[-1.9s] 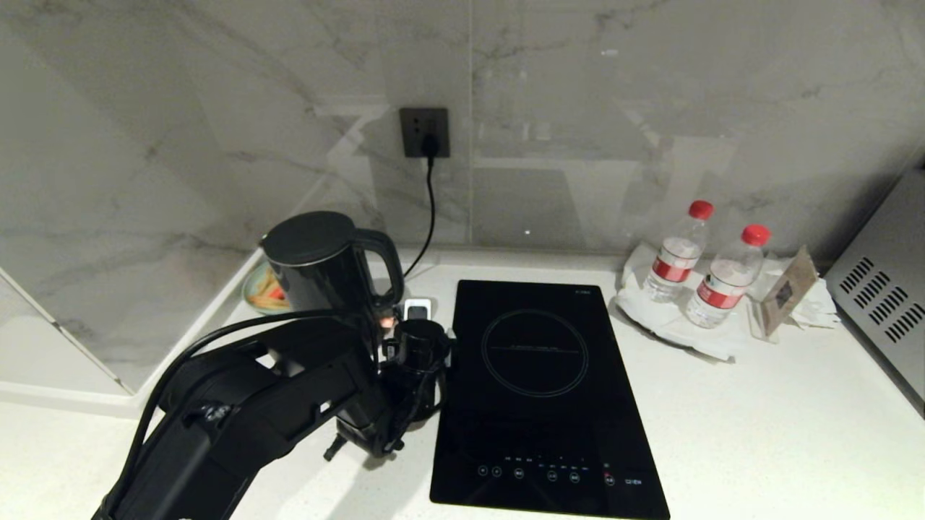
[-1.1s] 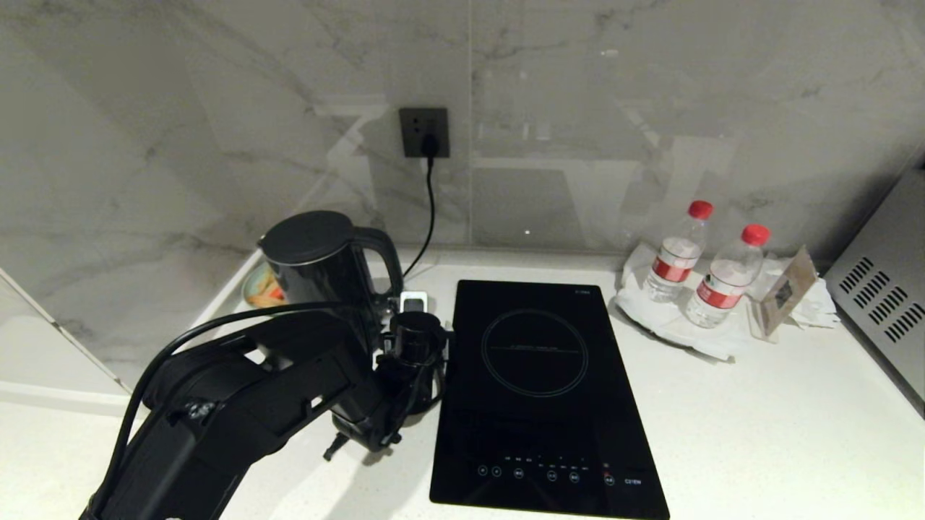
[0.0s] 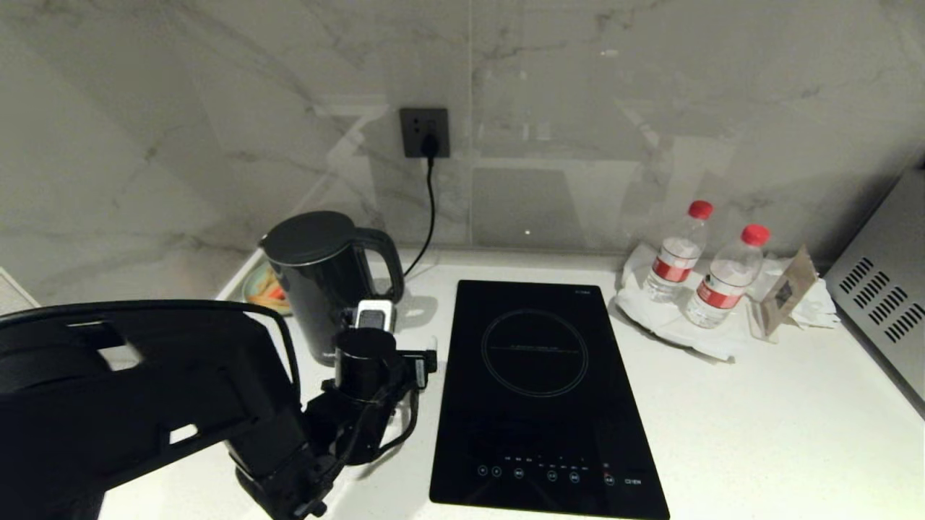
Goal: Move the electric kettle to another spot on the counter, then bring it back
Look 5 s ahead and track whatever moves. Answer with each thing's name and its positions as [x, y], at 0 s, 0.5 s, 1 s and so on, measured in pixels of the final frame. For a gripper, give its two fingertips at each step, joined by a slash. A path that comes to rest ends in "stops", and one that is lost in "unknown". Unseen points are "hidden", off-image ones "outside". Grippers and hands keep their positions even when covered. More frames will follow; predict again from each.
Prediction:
robot's left gripper: [369, 336]/[433, 335] [368, 286]/[436, 282] [365, 263]/[429, 255] [375, 254]/[436, 247] [371, 251]/[430, 243] [369, 251]/[428, 244] [368, 258]/[427, 251] [367, 258]/[427, 251] [364, 265]/[424, 259] [375, 260]/[414, 255] [389, 259]/[402, 257]

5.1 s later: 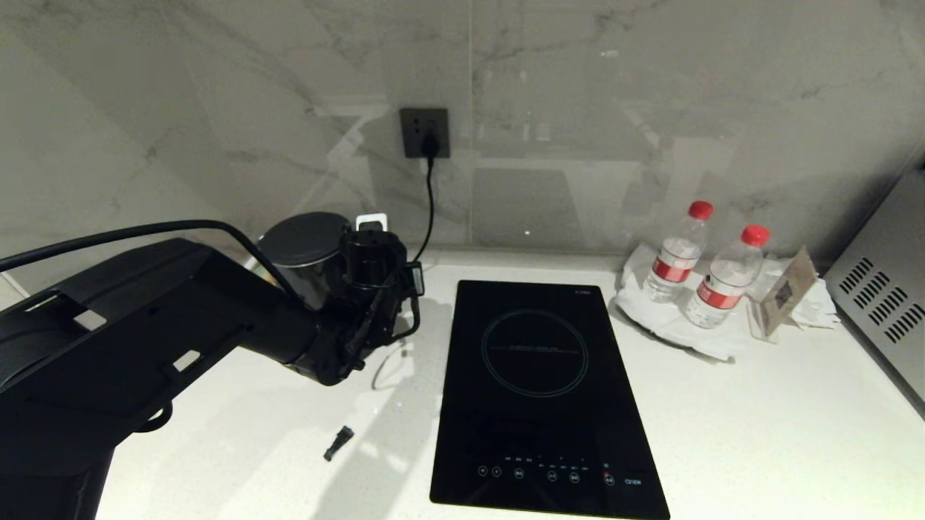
black electric kettle: [328, 285] [327, 281] [322, 272] [313, 264] [301, 267] [290, 281] [275, 301] [268, 321] [271, 331] [278, 335] [279, 338]
robot's left gripper: [389, 259]/[401, 257] [386, 248]/[399, 246] [381, 230]/[394, 228] [374, 216]/[388, 214] [368, 218]/[383, 216] [368, 228]/[384, 228] [356, 247]/[374, 248] [355, 261]/[374, 261] [360, 271]/[379, 272] stops

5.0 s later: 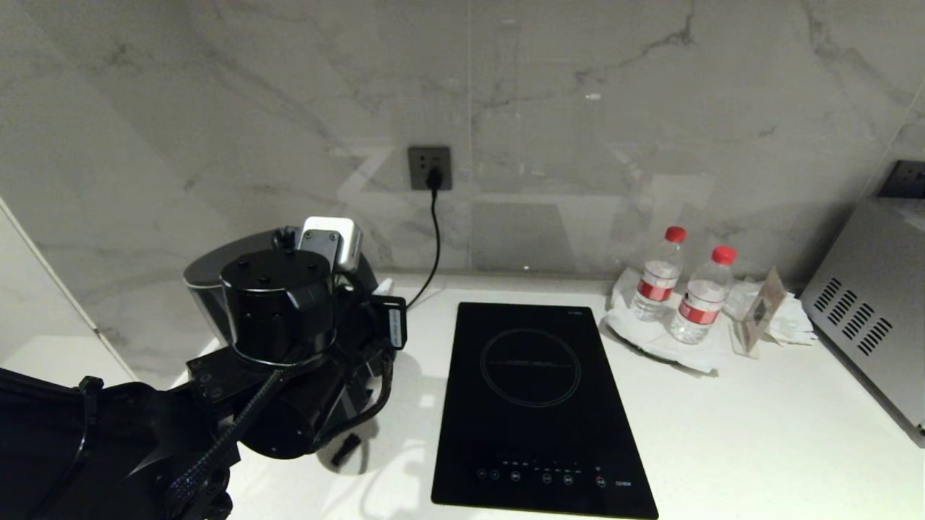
black electric kettle: [279, 338] [275, 342] [258, 361] [238, 384] [219, 405] [215, 409] [212, 408] [209, 408] [207, 407] [209, 405] [215, 395]
robot's left gripper: [365, 276]/[384, 277] [362, 276]/[381, 276] [337, 312]/[357, 311] [323, 326]/[343, 326] [297, 326]/[317, 325] [294, 329]/[314, 327] [293, 328]/[314, 327] [292, 327]/[312, 325] [288, 326]/[309, 325] [284, 328]/[305, 327] [285, 318]/[304, 316]

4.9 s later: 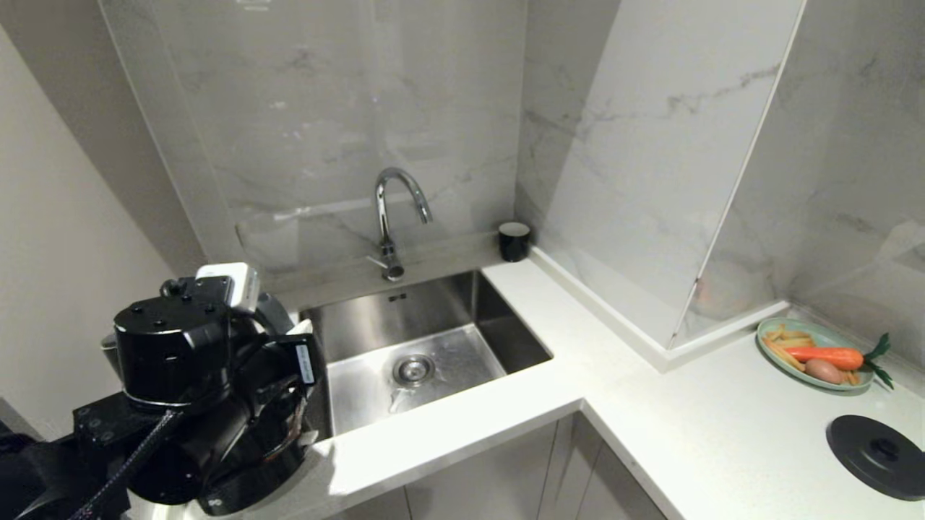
black electric kettle: [214, 400] [218, 381] [221, 361] [225, 367] [223, 375] stops
robot's left gripper: [284, 322]/[304, 321] [274, 301]/[291, 299] [279, 298]/[295, 297] [279, 313]/[295, 312] [278, 331]/[293, 329] [280, 335]/[294, 333] [267, 338]/[308, 333] [263, 354]/[321, 349] [260, 368]/[325, 362] [255, 381]/[326, 374] [254, 394]/[310, 388]

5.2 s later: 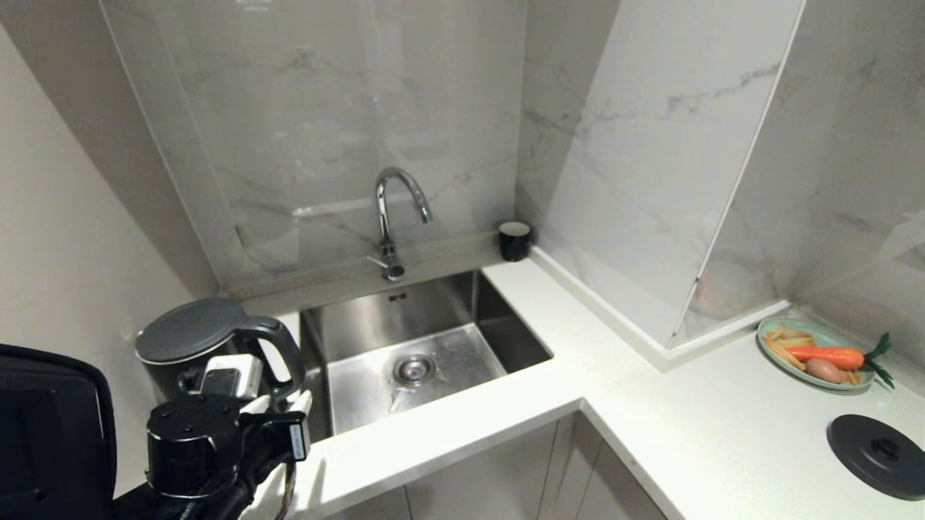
black electric kettle: [221, 378] [221, 378] [221, 378] [221, 378] [221, 378] [221, 378] [221, 378] [221, 378] [221, 378] [204, 385] [72, 447]
robot's left gripper: [265, 397]/[304, 393] [270, 380]/[272, 380] [163, 334]/[167, 334] outside outside outside outside stops

